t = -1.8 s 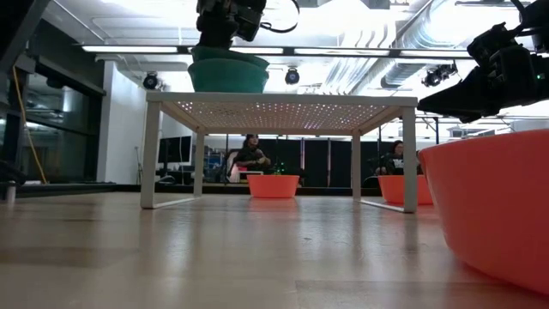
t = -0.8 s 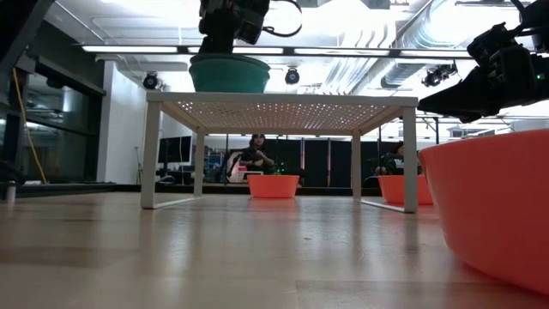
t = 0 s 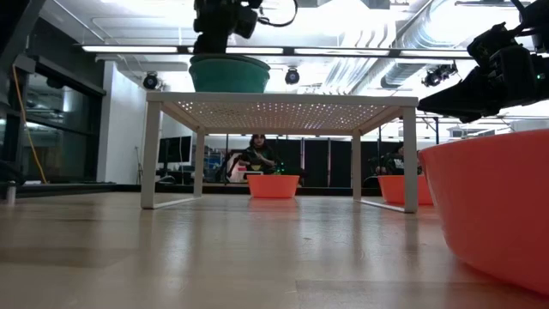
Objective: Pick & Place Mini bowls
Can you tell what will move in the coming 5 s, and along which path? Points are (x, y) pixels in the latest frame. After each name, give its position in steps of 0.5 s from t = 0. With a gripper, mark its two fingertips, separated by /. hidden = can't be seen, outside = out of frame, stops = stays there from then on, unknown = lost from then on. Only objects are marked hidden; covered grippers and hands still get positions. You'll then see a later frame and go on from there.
orange-red mini bowl: (273, 186) (273, 186) (273, 186) (273, 186) (273, 186) (273, 186) (273, 186) (273, 186) (269, 186) (266, 185) (268, 174)
robot's left gripper: (218, 71)/(222, 63) (222, 73)/(226, 64) (247, 76)/(248, 72) (253, 96)/(254, 92) (258, 123)/(262, 120) (259, 151)/(266, 148) (254, 168)/(261, 166) (252, 169)/(257, 167) (252, 169)/(257, 167) (254, 184)/(259, 181) (257, 182)/(257, 182)

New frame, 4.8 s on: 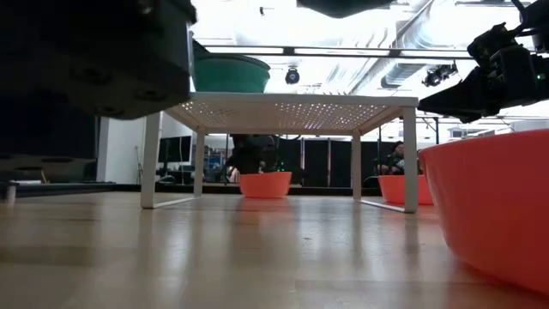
orange-red mini bowl: (265, 185) (274, 158) (282, 132) (291, 106) (295, 90) (284, 74) (280, 73) (283, 72) (280, 70) (279, 79) (277, 81)
robot's left gripper: (256, 183)/(257, 182) (265, 166)/(265, 166) (270, 130)/(270, 130) (289, 114)/(289, 114) (294, 94)/(294, 94) (284, 78)/(284, 78) (280, 80)/(280, 80) (283, 78)/(283, 78) (282, 77)/(282, 77) (280, 84)/(280, 84) (279, 84)/(279, 84)
robot's right gripper: (419, 105)/(417, 108) (419, 105)/(417, 108) (419, 105)/(417, 108) (419, 105)/(417, 108) (419, 105)/(417, 108) (413, 86)/(415, 92) (424, 53)/(424, 64) outside (358, 0)/(356, 5) (322, 44)/(313, 45) (321, 71)/(309, 68)

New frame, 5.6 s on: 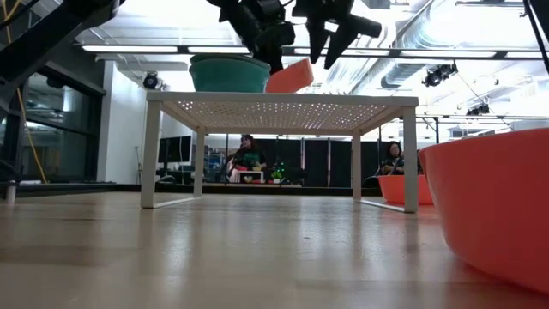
orange-red mini bowl: (287, 80) (296, 74) (303, 71) (302, 67) (303, 64) (311, 63) (321, 65) (332, 65) (346, 55) stops
robot's left gripper: (289, 80)/(289, 80) (298, 78)/(298, 78) (304, 72)/(304, 72) (303, 71)/(303, 71) (305, 69)/(305, 69) (308, 71)/(307, 67) (278, 47)/(276, 46) (239, 25)/(233, 18) (206, 31)/(199, 20) (147, 49)/(142, 34) (137, 84)/(127, 75)
robot's right gripper: (325, 69)/(313, 64) (317, 52)/(305, 46) (325, 57)/(313, 54) (327, 58)/(318, 56) (327, 59)/(327, 59) (330, 59)/(330, 59) (337, 64)/(337, 64) (346, 63)/(346, 63) (357, 49)/(357, 49) (355, 48)/(355, 48) (357, 45)/(357, 45)

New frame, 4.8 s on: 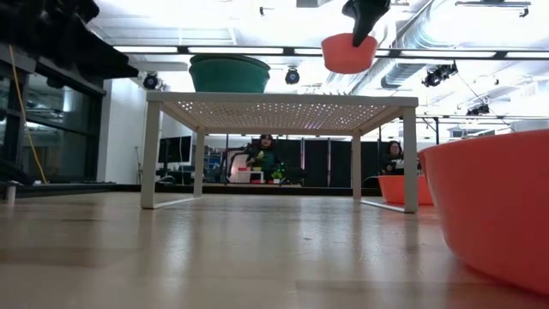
orange-red mini bowl: (349, 53) (351, 59) (353, 64) (354, 70) (336, 76) (329, 82) (325, 86) (329, 89) stops
robot's left gripper: (140, 68)/(131, 56) (138, 85)/(126, 74) (134, 80)/(117, 68) (133, 81)/(113, 75) (130, 91)/(109, 86) (130, 91)/(109, 86) (129, 93)/(109, 88) stops
robot's right gripper: (356, 47)/(356, 47) (361, 38)/(361, 38) (369, 51)/(369, 51) (365, 58)/(365, 58) (341, 70)/(341, 70) (341, 79)/(341, 79) (342, 89)/(342, 89) (348, 93)/(348, 93) (352, 93)/(351, 93) (356, 92)/(349, 93) (350, 83)/(341, 85)

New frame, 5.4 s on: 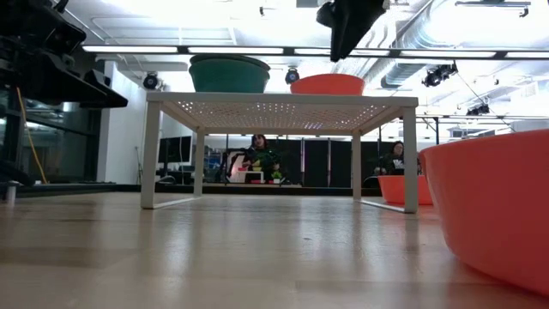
orange-red mini bowl: (409, 190) (409, 190) (409, 190) (409, 190) (409, 190) (409, 190) (409, 190) (409, 190) (409, 190) (411, 190) (417, 176)
robot's right gripper: (343, 58)/(337, 61) (367, 50)/(366, 52) (385, 60)/(388, 62) (430, 93)/(437, 94) (428, 134)/(438, 135) (442, 165)/(455, 166) (440, 182)/(453, 183) (442, 182)/(448, 182) (445, 182)/(445, 182) (447, 182)/(447, 182) (451, 164)/(451, 164)

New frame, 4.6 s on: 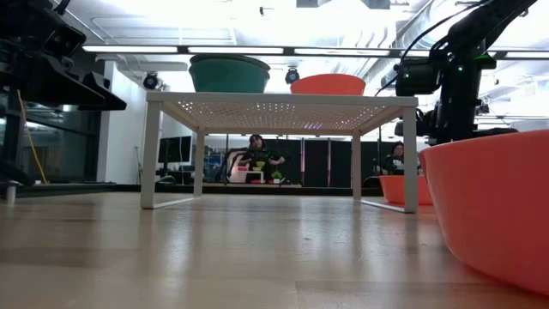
orange-red mini bowl: (411, 190) (419, 173) (408, 111) (395, 65) (370, 54) (346, 44) (328, 44) (328, 63) (330, 65) (334, 68) (337, 75)
robot's right gripper: (447, 181)/(447, 181) (451, 156)/(451, 156) (434, 103)/(434, 103) (420, 56)/(420, 56) (386, 26)/(386, 26) (354, 39)/(354, 39) (348, 53)/(348, 53) (347, 69)/(347, 69) (349, 70)/(349, 70) (348, 69)/(348, 69) (352, 85)/(352, 85)

